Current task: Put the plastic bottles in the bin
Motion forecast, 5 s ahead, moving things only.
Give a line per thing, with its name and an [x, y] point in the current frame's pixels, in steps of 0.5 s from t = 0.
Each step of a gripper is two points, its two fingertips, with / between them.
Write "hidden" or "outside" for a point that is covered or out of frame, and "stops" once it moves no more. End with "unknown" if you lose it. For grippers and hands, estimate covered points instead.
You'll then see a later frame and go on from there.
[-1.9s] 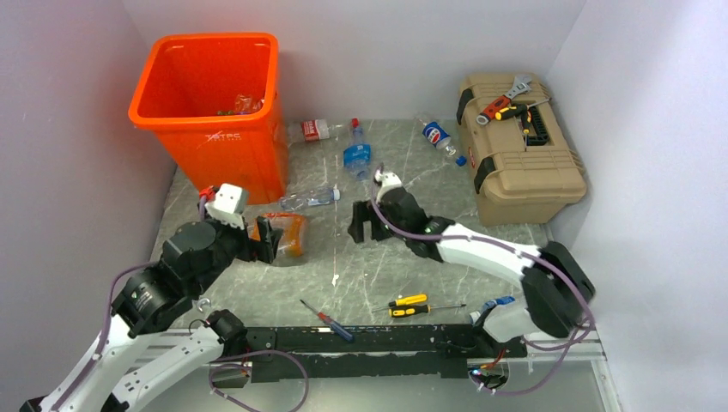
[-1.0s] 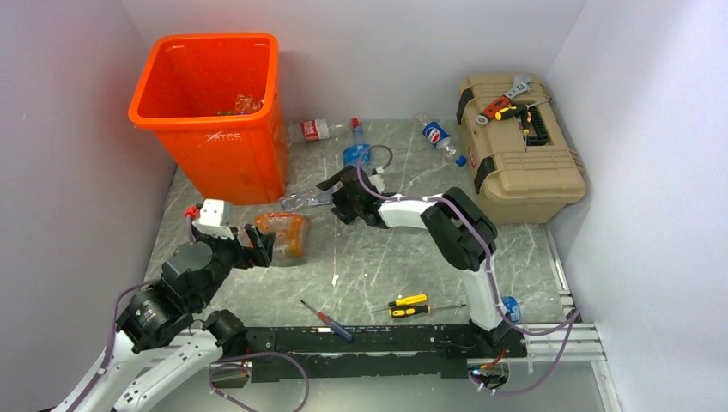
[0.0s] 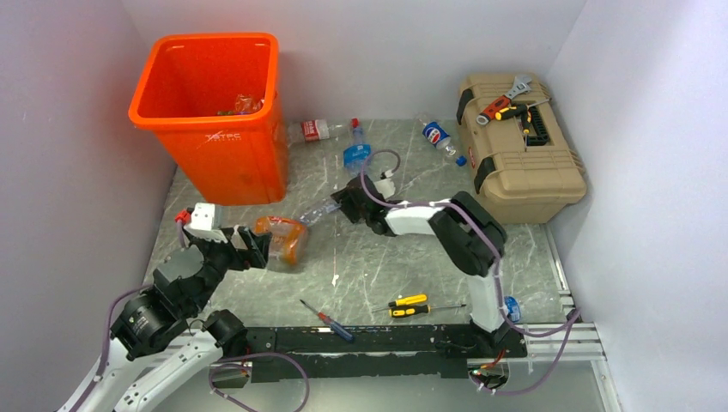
clear bottle with white cap: [325, 209] [369, 190] [376, 221] [367, 229] [365, 213] [369, 201] [374, 196] [375, 203] [374, 208] [350, 165] hidden
robot's left gripper: [234, 228]/[270, 232] [262, 218]/[294, 230] [354, 216]/[366, 242] [370, 221]/[373, 234] [370, 213]/[371, 215] [376, 197]/[377, 200] [364, 181]/[375, 198] [370, 165]/[383, 175] [377, 173]/[384, 178] [372, 170]/[377, 174] [218, 15]/[235, 18]
robot's right gripper: [334, 195]/[342, 206] [368, 179]/[379, 177] [381, 220]/[387, 211] [370, 221]/[373, 214] [379, 233]/[390, 210] [367, 237]/[376, 219] [365, 233]/[369, 225] [365, 245]/[370, 233] [367, 243]/[373, 231] [364, 251]/[378, 225] [393, 233]/[415, 210]

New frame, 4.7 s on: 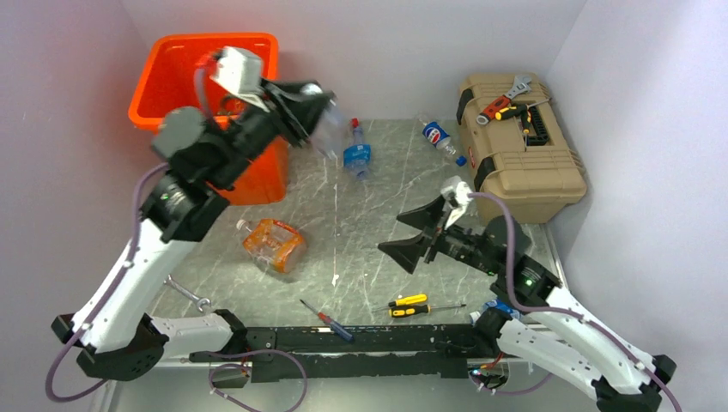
clear bottle with white cap: [325, 124] hidden hidden hidden hidden hidden hidden hidden hidden [205, 116] [205, 116]
bottle with light blue label: [357, 155] [357, 155] [357, 155] [357, 155] [355, 156] [354, 158] [352, 159] [350, 161] [348, 163] stops
robot's left gripper: [322, 85]/[333, 92] [188, 27]/[203, 26] [181, 71]/[219, 63] [250, 42]/[295, 50] [318, 194]/[346, 219] [302, 220]/[330, 241] [304, 224]/[332, 243] [304, 225]/[332, 245] [303, 226]/[331, 245] [298, 223]/[327, 241] [298, 222]/[328, 239]
robot's right gripper: [380, 243]/[397, 216] [392, 239]/[414, 220] [393, 237]/[417, 222] [389, 232]/[417, 221] [376, 209]/[407, 208] [353, 167]/[381, 169] [353, 163]/[381, 162] [347, 170]/[372, 169] [352, 170]/[355, 170] [363, 176]/[367, 176] [334, 181]/[362, 174]

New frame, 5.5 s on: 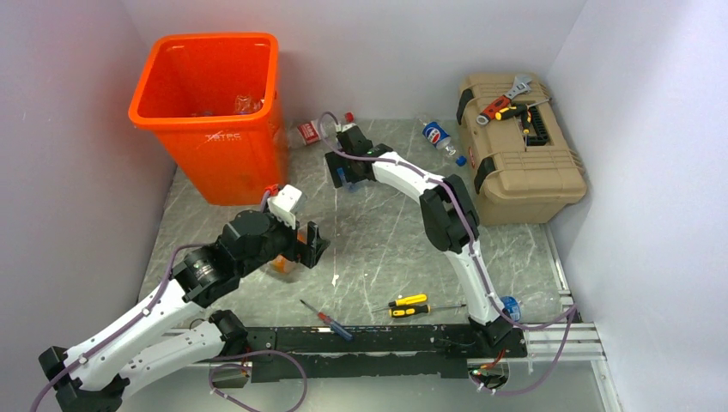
bottle with light blue label: [346, 168] [347, 170] hidden [368, 212] [367, 219] [365, 221] [361, 217] [324, 172] [264, 93] [241, 77] hidden
robot's left gripper: [299, 223]/[329, 240] [299, 223]/[328, 241] [296, 210]/[325, 227] [337, 186]/[360, 203] [351, 181]/[370, 190] [360, 185]/[372, 192] [363, 188]/[370, 193] [338, 154]/[348, 162] [249, 81]/[266, 88] outside [182, 59]/[195, 58]
robot's right gripper: [338, 183]/[365, 175] [344, 185]/[360, 179] [349, 221]/[367, 210] [361, 250]/[375, 233] [356, 257]/[370, 238] [357, 256]/[371, 237] [348, 257]/[371, 231] [350, 247]/[376, 226] [374, 227]/[406, 212] [374, 239]/[407, 224] [381, 247]/[412, 232]

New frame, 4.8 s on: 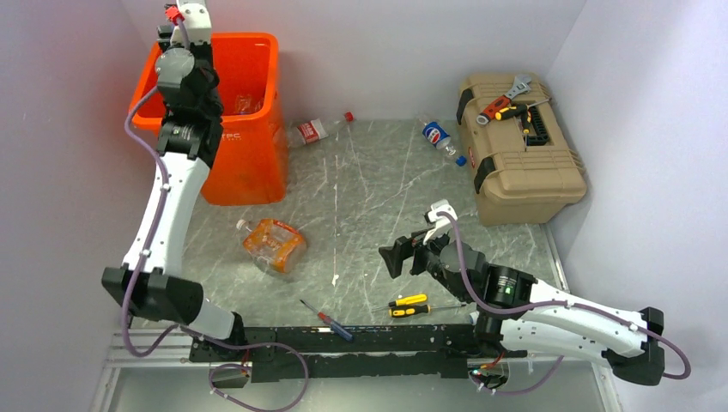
large bottle with orange label: [274, 244] [274, 244] [274, 244] [274, 244] [274, 244] [274, 244] [274, 244] [274, 244] [274, 245] [298, 256] [321, 262]
robot's left gripper: [173, 37]/[188, 36] [212, 76]/[223, 74] [201, 87]/[237, 80] [274, 66]/[318, 81] [312, 192]/[340, 218] [330, 240]/[350, 264] [274, 243]/[306, 253] [237, 242]/[270, 248] stops
robot's right gripper: [380, 247]/[412, 233] [381, 247]/[412, 233] [379, 248]/[411, 233] [369, 244]/[402, 229] [394, 239]/[428, 236] [405, 228]/[435, 238] [324, 265]/[351, 251] [287, 220]/[311, 213] [282, 235]/[299, 232] [299, 245]/[305, 244] [356, 246]/[365, 246]

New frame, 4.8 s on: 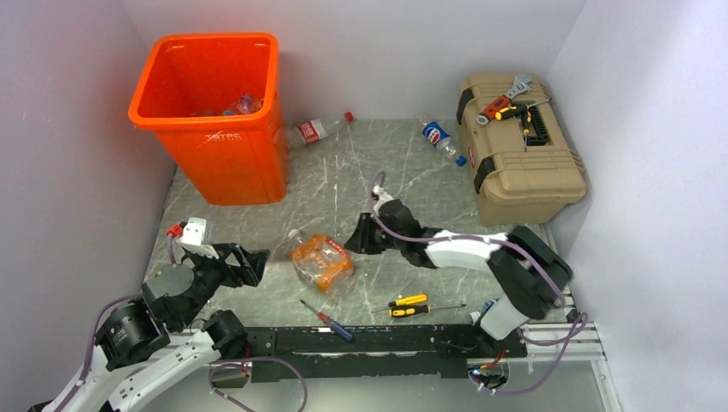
large bottle with orange label: [321, 262] [323, 262] [323, 262] [332, 266] [341, 269] [341, 269] [341, 267] [344, 252] [347, 245] stops
robot's left gripper: [235, 244]/[268, 249] [269, 254]/[303, 254] [282, 280]/[311, 272] [298, 278]/[315, 270] [316, 264]/[322, 263] [318, 265]/[321, 264] [316, 266]/[320, 265] [308, 267]/[320, 264] [283, 218]/[310, 215] [300, 174]/[328, 194] [315, 197]/[336, 229]
robot's right gripper: [344, 246]/[350, 246] [363, 242]/[386, 243] [344, 243]/[362, 244] [341, 261]/[357, 262] [352, 268]/[372, 269] [351, 269]/[371, 275] [339, 270]/[354, 279] [338, 277]/[346, 281] [347, 261]/[359, 252] [352, 253]/[366, 243] [346, 253]/[360, 242]

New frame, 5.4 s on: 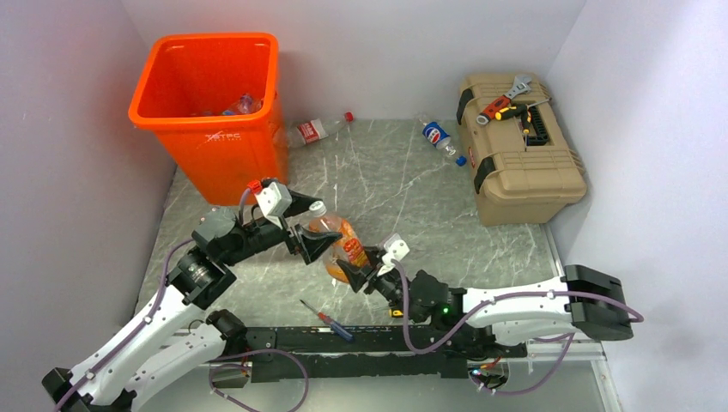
large bottle with orange label: [339, 244] [343, 243] [344, 239] [344, 240] [345, 242] [347, 243] [348, 242] [334, 208] [287, 109] hidden [224, 96]
robot's left gripper: [323, 201]/[341, 232] [328, 194]/[341, 210] [337, 198]/[346, 209] [338, 200]/[341, 202] [337, 201]/[343, 206] [328, 205]/[343, 219] [329, 205]/[336, 211] [331, 199]/[336, 204] [271, 87]/[283, 91] [176, 27]/[190, 26] [206, 61]/[217, 60]
robot's right gripper: [337, 259]/[350, 247] [337, 254]/[352, 242] [341, 251]/[356, 239] [342, 252]/[357, 240] [343, 254]/[357, 242] [343, 254]/[358, 243] [343, 253]/[358, 242] [336, 260]/[367, 237] [343, 250]/[371, 220] [370, 269]/[395, 239] [372, 273]/[396, 243]

